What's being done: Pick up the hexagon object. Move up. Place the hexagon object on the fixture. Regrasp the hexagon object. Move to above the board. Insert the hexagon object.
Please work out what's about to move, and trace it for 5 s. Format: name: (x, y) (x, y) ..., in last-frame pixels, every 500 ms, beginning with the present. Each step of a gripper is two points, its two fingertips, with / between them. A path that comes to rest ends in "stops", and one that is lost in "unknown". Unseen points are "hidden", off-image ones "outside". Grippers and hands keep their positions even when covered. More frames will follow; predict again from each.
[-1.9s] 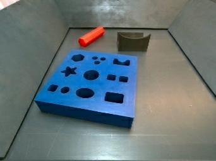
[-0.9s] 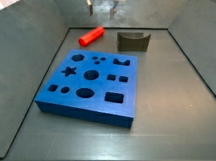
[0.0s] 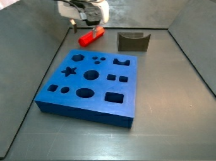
red hexagonal peg: (91, 37) (91, 37) (89, 36) (87, 35) (87, 36) (87, 34) (86, 29) (85, 20) (85, 11) (84, 5) (82, 1)
gripper: (94, 37)/(77, 34) (95, 44)/(79, 40) (94, 43)/(78, 39) (86, 44)/(79, 42) (86, 45)/(78, 43) (86, 44)/(79, 42) (85, 36)/(78, 35) (85, 30)/(77, 28) (84, 20)/(76, 19) (82, 8)/(74, 7) (86, 2)/(76, 2)

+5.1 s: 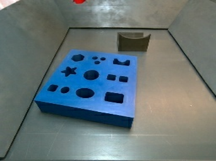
red hexagonal peg: (81, 0) (89, 0) (99, 0) (107, 1) (114, 4) (121, 7) (127, 9) (133, 12) (133, 23) (133, 31) (133, 33)
gripper: (87, 2)/(77, 2) (96, 2)/(84, 2) (105, 2)/(94, 2) (115, 5)/(104, 5) (123, 6)/(111, 7) (130, 7)/(119, 7) (136, 6)/(125, 6) (144, 6)/(133, 6) (142, 23)/(131, 23) (141, 32)/(131, 31) (146, 32)/(127, 32)

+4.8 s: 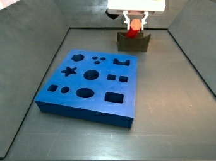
gripper: (141, 32)/(131, 32) (149, 27)/(126, 26) (154, 6)/(128, 6) outside outside outside outside outside outside outside (152, 8)/(128, 7)

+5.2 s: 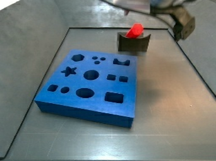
red hexagonal peg: (133, 34) (134, 34) (137, 30) (142, 14) (144, 0) hidden hidden hidden (102, 0) (100, 0) (97, 0)
gripper: (150, 14)/(127, 14) (148, 30)/(126, 31) (144, 29)/(134, 29) (149, 12)/(138, 13) outside outside outside outside outside outside outside

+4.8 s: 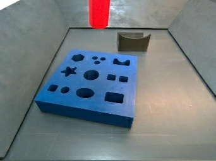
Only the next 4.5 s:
red hexagonal peg: (99, 0) (93, 0) (72, 3) (81, 10) (75, 24) (76, 33) (75, 35) (74, 38) (84, 38) (80, 44)
blue board with shaped holes: (91, 87) (91, 87) (91, 87) (91, 87) (91, 87) (91, 87) (92, 88) (92, 89) (98, 84) (95, 83)
gripper: outside outside outside outside (84, 12)/(70, 9) (83, 24)/(71, 21) (81, 26)/(70, 22) (80, 33)/(70, 28) (89, 35)/(80, 31) (85, 40)/(76, 36)

